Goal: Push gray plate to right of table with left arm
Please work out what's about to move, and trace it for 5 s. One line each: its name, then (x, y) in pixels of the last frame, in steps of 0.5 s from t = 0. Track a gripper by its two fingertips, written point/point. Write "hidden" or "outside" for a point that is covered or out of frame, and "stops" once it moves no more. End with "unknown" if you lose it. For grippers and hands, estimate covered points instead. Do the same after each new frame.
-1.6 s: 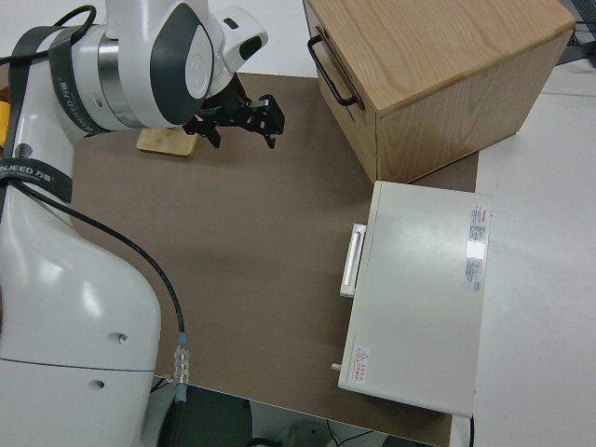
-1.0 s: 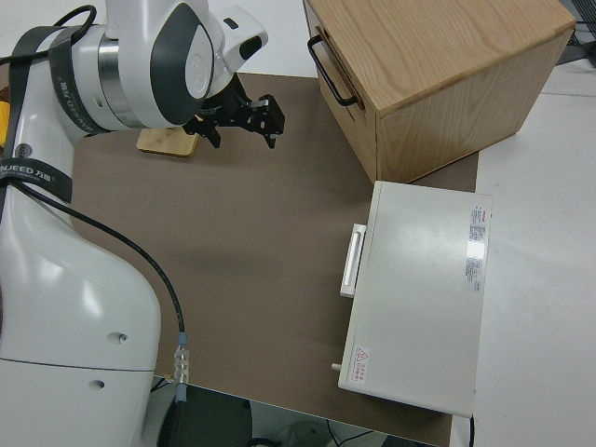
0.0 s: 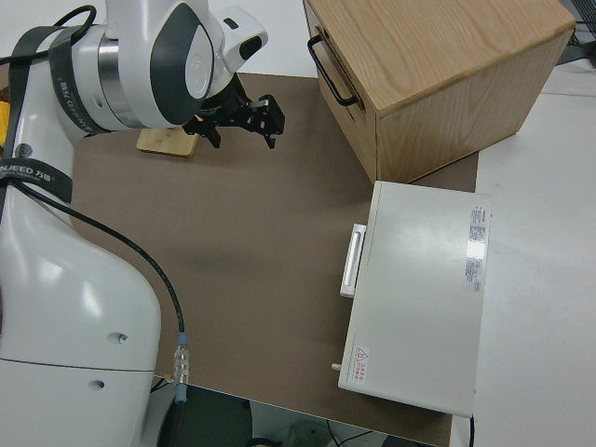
gray plate: hidden hidden (78, 257) (114, 263) (153, 269) (178, 272) (197, 273) (216, 274) stops
left gripper: outside outside (63, 249)/(62, 254) (98, 256)/(97, 261) (137, 263)/(136, 269) (161, 267)/(159, 273) (179, 270)/(178, 275) (197, 272)/(196, 277) (190, 262)/(188, 267) (175, 248)/(174, 255) outside

